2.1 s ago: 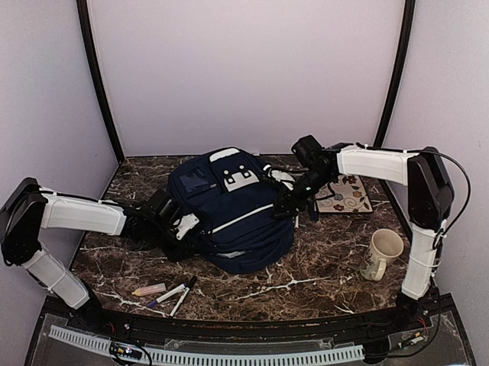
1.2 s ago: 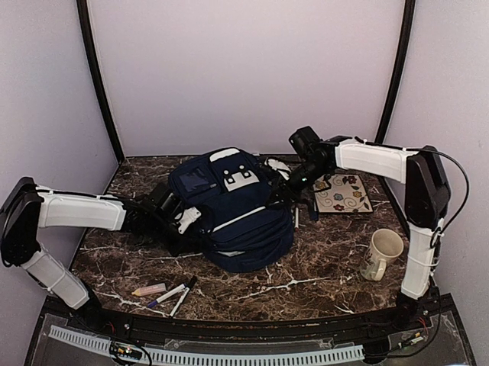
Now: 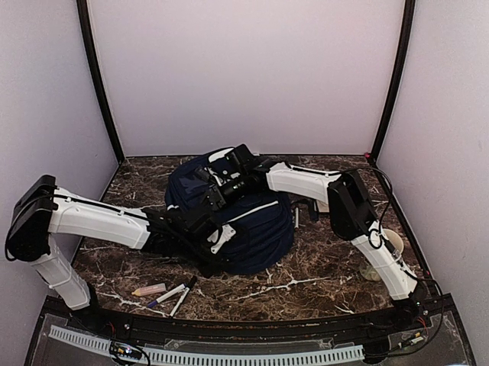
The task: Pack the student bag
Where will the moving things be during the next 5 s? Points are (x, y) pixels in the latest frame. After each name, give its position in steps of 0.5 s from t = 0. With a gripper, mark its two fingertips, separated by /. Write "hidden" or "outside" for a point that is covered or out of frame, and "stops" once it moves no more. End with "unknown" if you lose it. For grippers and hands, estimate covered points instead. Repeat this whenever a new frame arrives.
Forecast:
navy blue backpack: (230, 209) (230, 207) (231, 206) (229, 205) (221, 203) (214, 201) (211, 201) stops
white marker with red cap: (296, 215) (297, 214) (297, 213) hidden hidden (290, 203) (286, 202) (286, 202) hidden hidden hidden
robot's left gripper: (224, 265)/(226, 268) (254, 258)/(257, 263) (245, 236)/(250, 251) (235, 244)/(239, 257) (243, 252)/(245, 258) (236, 248)/(238, 252) (235, 240)/(241, 249) (238, 240)/(242, 246) (241, 245)/(241, 245) stops
robot's right gripper: (198, 211)/(203, 211) (201, 208)/(205, 208) (235, 192)/(241, 191) (283, 220)/(290, 217) (286, 225)/(294, 222) (263, 210)/(271, 207) (280, 209)/(289, 203) (262, 246)/(267, 237) (253, 248)/(260, 239) (251, 245)/(256, 240) (249, 244)/(251, 242)

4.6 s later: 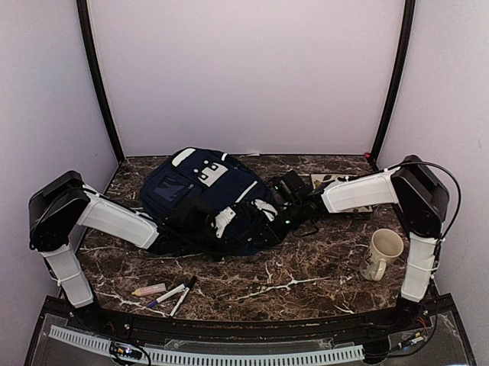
robot's left gripper: (242, 245)/(243, 246) (241, 245)/(242, 245) (238, 242)/(239, 243) (236, 237)/(236, 238) (237, 246)/(238, 247) (237, 248)/(238, 249) (237, 248)/(238, 248) (237, 248)/(238, 249) (236, 248)/(237, 249) (226, 247)/(227, 248) (204, 250)/(204, 251)
robot's right gripper: (251, 245)/(255, 241) (249, 244)/(251, 242) (255, 242)/(255, 241) (252, 232)/(253, 231) (252, 244)/(253, 243) (260, 258)/(263, 253) (253, 251)/(256, 243) (249, 247)/(250, 245) (262, 240)/(262, 240) (275, 224)/(276, 224) (282, 210)/(282, 210)

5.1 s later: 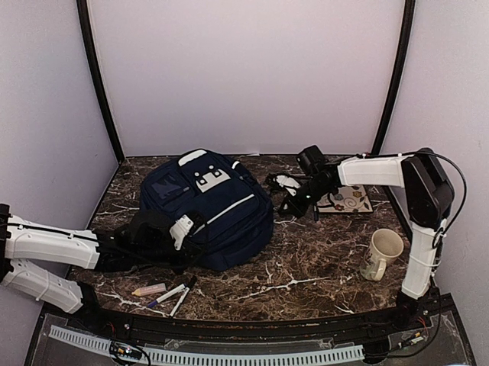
robot's left gripper: (200, 249)/(204, 253) (235, 222)/(246, 234) (248, 230)/(250, 231) (236, 234)/(237, 236) (230, 237)/(231, 239) (235, 237)/(236, 238) (245, 226)/(251, 232) (231, 220)/(241, 229) stops
robot's right gripper: (282, 211)/(282, 211) (274, 216)/(275, 216) (274, 221)/(274, 221) (274, 214)/(275, 213) (267, 206)/(267, 205) (276, 192)/(285, 184) (303, 199)/(311, 193) (315, 216)/(323, 210) (314, 218)/(322, 214) (312, 218)/(318, 214) (309, 214)/(314, 211)

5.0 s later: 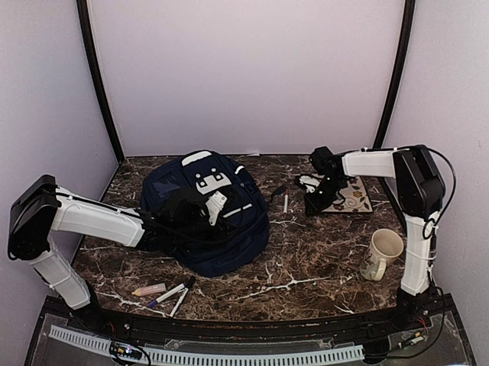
white pen with blue cap: (309, 199) (302, 194) (296, 197) (291, 199) (294, 198) (296, 198) (297, 196) (293, 190) (289, 185) (277, 191) (258, 207)
robot's left gripper: (227, 222)/(237, 230) (224, 216)/(234, 224) (215, 210)/(226, 218) (210, 210)/(221, 217) (203, 212)/(215, 220) (198, 212)/(211, 219) (192, 209)/(207, 217) (201, 208)/(215, 219) (220, 220)/(229, 233) (219, 225)/(222, 230) (210, 192)/(211, 194)
robot's right gripper: (308, 214)/(313, 211) (301, 208)/(305, 205) (294, 209)/(302, 204) (289, 195)/(296, 192) (294, 201)/(300, 197) (296, 202)/(299, 201) (294, 189)/(296, 188) (280, 181)/(281, 180) (285, 183)/(286, 182) (285, 182)/(286, 181) (278, 190)/(278, 188)

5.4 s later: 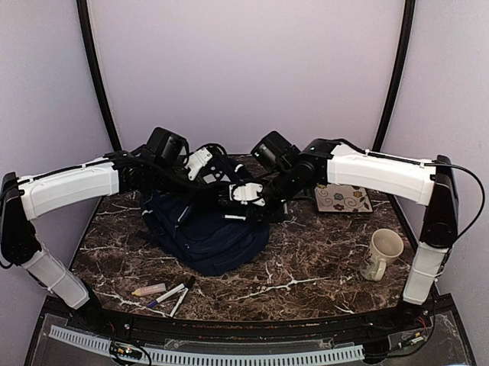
white pen with blue cap: (244, 218) (222, 214) (208, 206) (209, 202) stops
white marker with red cap: (284, 202) hidden hidden hidden hidden (284, 202) (284, 202) (288, 206) (299, 225) (307, 240) (307, 241)
robot's left gripper: (207, 187)/(208, 188) (199, 182)/(200, 183) stops
robot's right gripper: (248, 220)/(248, 217) (223, 214)/(223, 211) (217, 209)/(214, 201) (222, 207)/(219, 192) (264, 228)/(264, 210) (286, 196)/(293, 187) (282, 205)/(290, 199) (286, 207)/(291, 204) (307, 228)/(309, 225) (311, 241)/(314, 236) (303, 242)/(307, 234)

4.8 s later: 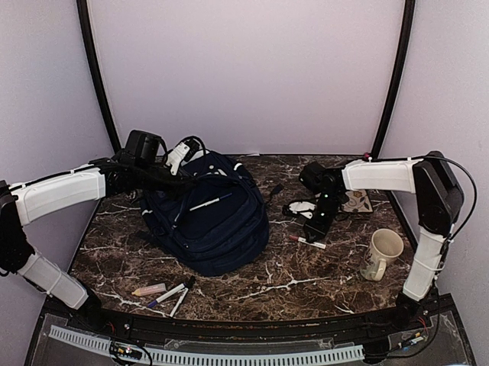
white marker with red cap: (307, 241) (307, 242) (307, 242) hidden hidden hidden (209, 207) stops
robot's right gripper: (309, 241)/(312, 234) (303, 245)/(306, 238) (304, 243)/(305, 240) (267, 214)/(267, 211) (228, 218)/(228, 215) (213, 212)/(212, 209) (215, 214)/(211, 202) (214, 232)/(211, 217) (205, 289)/(200, 279) (191, 305)/(186, 295) (184, 304)/(178, 292)

